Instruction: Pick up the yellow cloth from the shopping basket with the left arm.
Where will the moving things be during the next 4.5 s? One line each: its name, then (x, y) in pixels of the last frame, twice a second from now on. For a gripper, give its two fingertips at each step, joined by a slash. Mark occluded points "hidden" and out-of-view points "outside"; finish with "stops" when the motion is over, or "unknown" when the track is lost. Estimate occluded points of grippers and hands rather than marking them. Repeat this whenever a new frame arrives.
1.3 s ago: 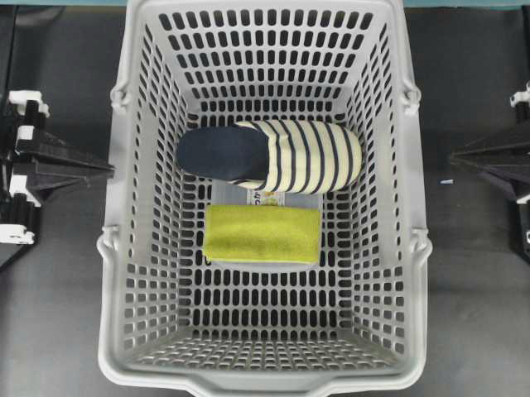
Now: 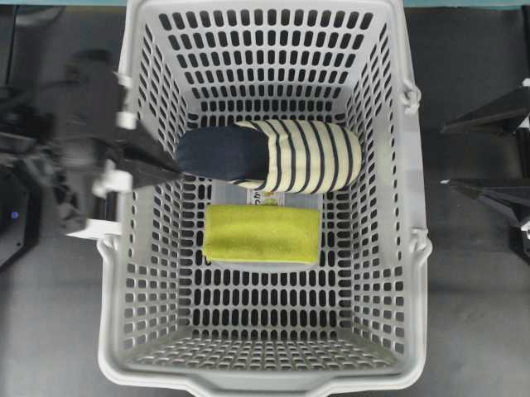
yellow cloth: (262, 234) (262, 234) (262, 234) (261, 234) (258, 231) (257, 215) (256, 190) (255, 189) stops
robot's left gripper: (203, 161)/(201, 180) (268, 177)/(259, 246) (286, 212)/(278, 271) (280, 208)/(274, 264) (281, 234)/(280, 246) (286, 197)/(284, 213) (277, 169)/(276, 186) (275, 170)/(274, 187) (272, 169)/(270, 186) (267, 169)/(266, 186)

